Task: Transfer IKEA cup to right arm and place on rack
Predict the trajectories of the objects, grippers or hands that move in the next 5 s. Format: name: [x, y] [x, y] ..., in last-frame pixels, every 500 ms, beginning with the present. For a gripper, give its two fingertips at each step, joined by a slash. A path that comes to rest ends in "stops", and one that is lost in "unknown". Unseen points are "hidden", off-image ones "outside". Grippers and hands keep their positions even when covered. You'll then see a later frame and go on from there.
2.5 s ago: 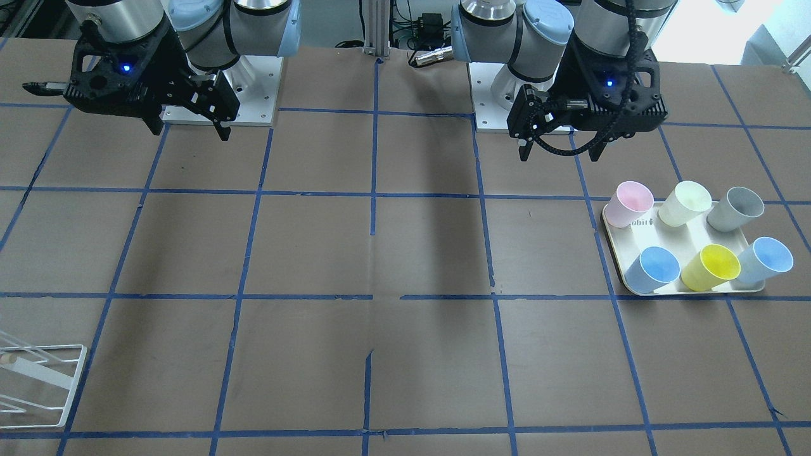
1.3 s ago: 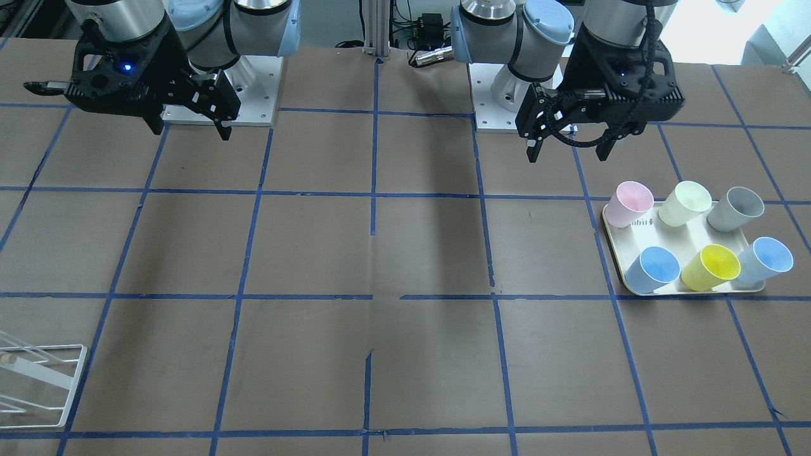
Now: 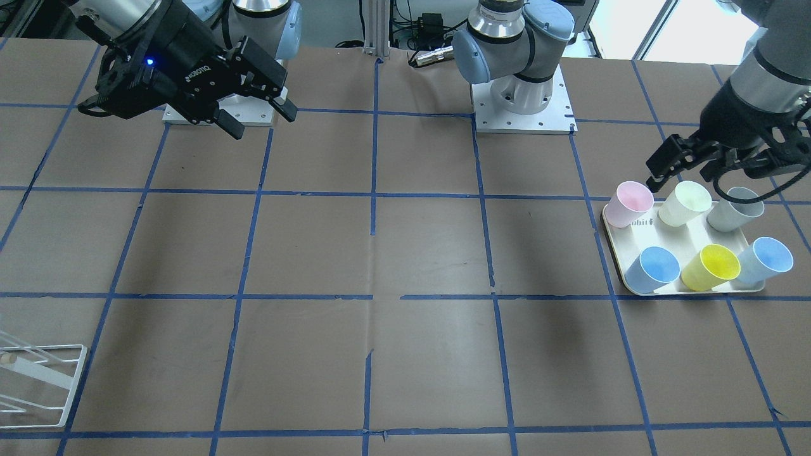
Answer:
light blue cup: [764, 261] [764, 261] [764, 261] [764, 261] [764, 261] [766, 261] [772, 259] [771, 250] [752, 220] [662, 185] [527, 147]
robot's left gripper: [699, 178]/[650, 187] [757, 203]/[714, 214] [803, 231]/[762, 238] [802, 241]/[765, 248] [804, 247]/[767, 253] [790, 254]/[766, 256] [780, 253]/[778, 253] [809, 253]/[808, 253] outside [697, 189]/[697, 188] [529, 168]/[529, 167]
robot's right gripper: [290, 120]/[243, 135] [308, 98]/[278, 126] [309, 97]/[290, 131] [315, 84]/[300, 127] [316, 79]/[305, 122] [315, 77]/[306, 120] [313, 77]/[304, 121] [300, 64]/[302, 114] [298, 43]/[308, 98] [287, 49]/[301, 101] [280, 54]/[296, 104]

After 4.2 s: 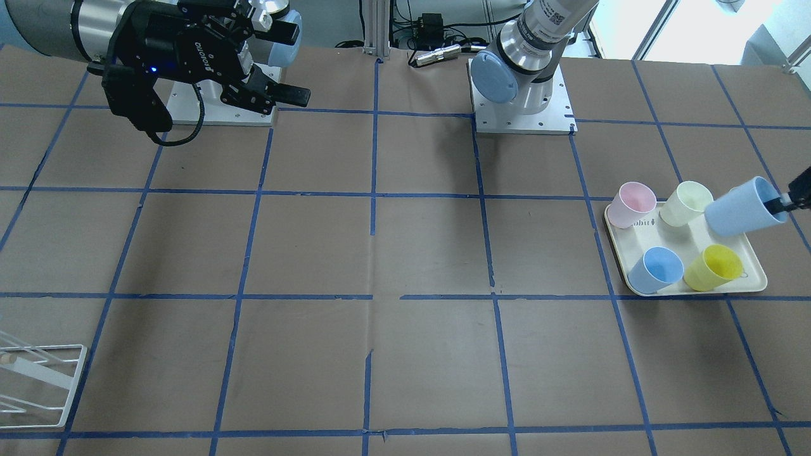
light blue cup: [745, 208] [609, 170] [473, 132] [357, 97] [317, 73] [297, 61] [296, 59] [295, 57] [293, 56] [291, 55] [261, 64]
robot's left gripper: [770, 212]/[769, 211] [638, 179]/[638, 178] [466, 159]/[465, 157] [368, 115]/[368, 113] [323, 93]/[323, 91] [314, 85]/[314, 83] [313, 83]/[313, 81] [313, 83]/[313, 81] [313, 83]/[313, 81] [313, 89]/[313, 61] [335, 103]/[334, 47]
robot's right gripper: [296, 43]/[308, 98] [282, 53]/[297, 104] [278, 56]/[294, 106] [267, 71]/[286, 115] [256, 84]/[277, 122] [258, 70]/[279, 109] [260, 55]/[282, 96] [262, 51]/[283, 92] [273, 60]/[286, 88] [272, 60]/[286, 88] [238, 68]/[257, 96]

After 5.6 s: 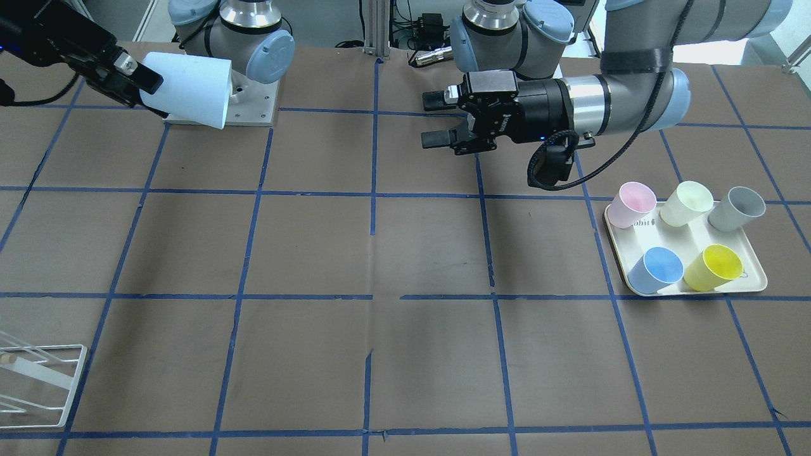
light blue cup: [189, 89] [116, 137] [43, 185] [18, 229] [7, 271] [4, 297] [7, 307] [10, 317] [17, 321] [23, 324] [22, 326]
robot's left gripper: [419, 138]/[420, 103] [486, 175]/[468, 164] [550, 211]/[508, 220] [588, 176]/[531, 187] [586, 165]/[525, 168] [585, 162]/[524, 164] [585, 163]/[524, 163] [590, 166]/[528, 163] [589, 164]/[528, 163] [586, 164]/[525, 164] [580, 162]/[519, 162]
robot's right gripper: [166, 92]/[178, 113] [115, 112]/[95, 125] [41, 162]/outside outside outside outside outside [4, 314]/outside [14, 318]/outside [22, 322]/outside [27, 318]/outside

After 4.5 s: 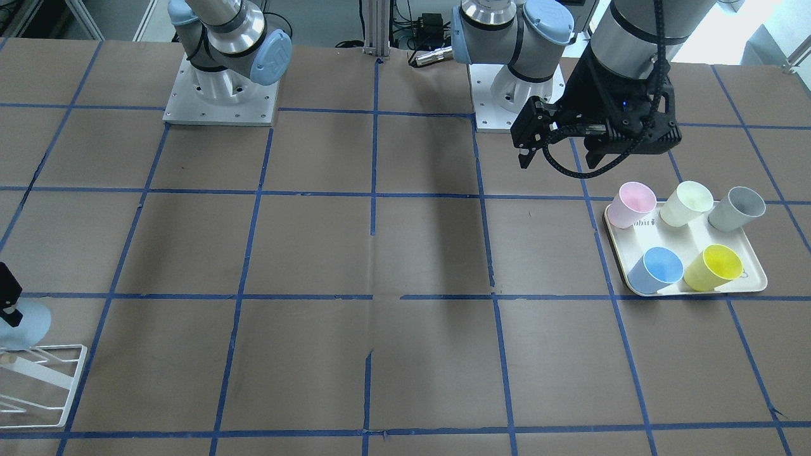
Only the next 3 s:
robot's right gripper: [22, 321]/outside [26, 319]/outside [20, 305]/outside [33, 226]/outside [134, 177]/[72, 171] [206, 131]/[146, 122] [218, 120]/[160, 112]

